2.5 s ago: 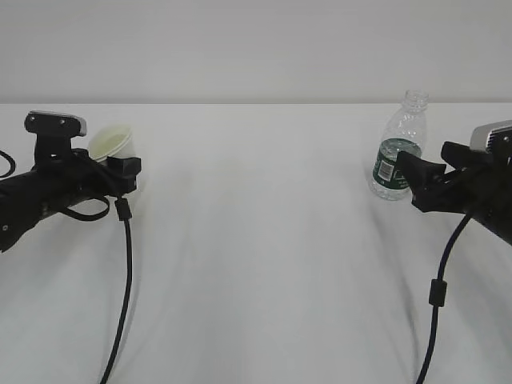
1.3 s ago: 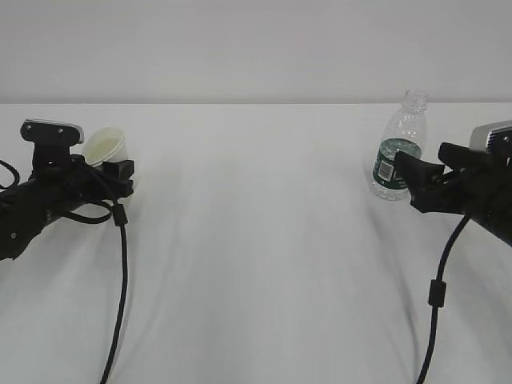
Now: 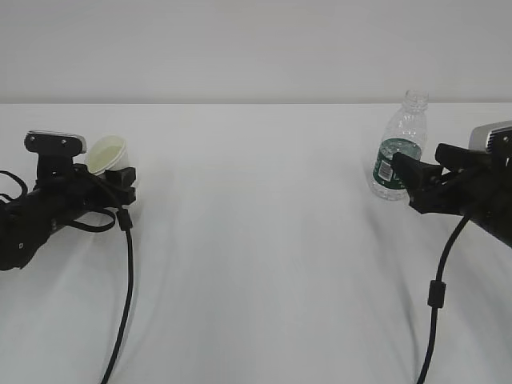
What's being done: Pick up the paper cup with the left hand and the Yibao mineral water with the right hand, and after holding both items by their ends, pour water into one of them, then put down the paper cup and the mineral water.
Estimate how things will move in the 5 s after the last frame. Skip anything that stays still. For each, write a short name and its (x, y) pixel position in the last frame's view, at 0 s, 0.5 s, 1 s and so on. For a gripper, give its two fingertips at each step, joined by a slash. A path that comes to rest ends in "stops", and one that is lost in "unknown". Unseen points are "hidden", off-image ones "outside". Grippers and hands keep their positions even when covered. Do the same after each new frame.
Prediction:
robot's left gripper: (106, 171)/(130, 174) (109, 171)/(136, 175) (107, 171)/(138, 176) (104, 175)/(136, 179) (101, 179)/(133, 184) (99, 177)/(131, 181) (94, 191)/(126, 195) (87, 173)/(121, 178) (78, 148)/(113, 153) (62, 116)/(100, 122) (39, 86)/(80, 94)
robot's right gripper: (398, 161)/(436, 152) (397, 161)/(435, 153) (397, 161)/(435, 153) (397, 161)/(435, 153) (397, 161)/(435, 153) (397, 161)/(435, 153) (396, 162)/(434, 153) (396, 162)/(434, 153) (412, 162)/(452, 158) (433, 154)/(477, 150) (456, 121)/(504, 116)

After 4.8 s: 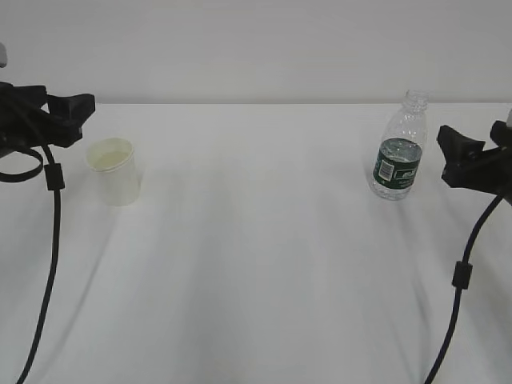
robot's left gripper: (48, 94)/(88, 101) (29, 74)/(70, 82) (20, 71)/(62, 79) (20, 72)/(62, 81) (20, 72)/(62, 81) (20, 73)/(62, 82) (6, 78)/(49, 87) outside/(31, 93) outside/(11, 88) (1, 101)/(47, 109) outside/(43, 116)
robot's right gripper: (445, 136)/(492, 132) (463, 110)/outside (471, 102)/outside (493, 83)/outside (510, 77)/outside outside outside outside outside outside outside

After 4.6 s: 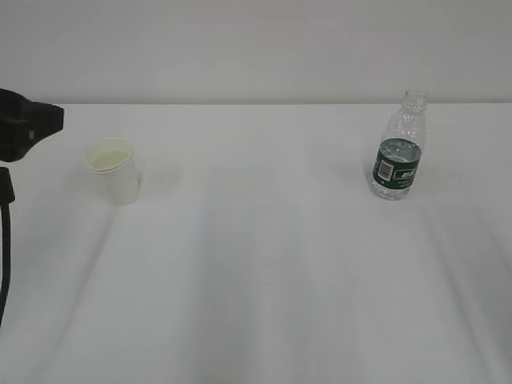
robot's left gripper: (9, 106)/(54, 114) outside/(35, 110) outside/(6, 122) outside outside outside outside outside outside outside outside

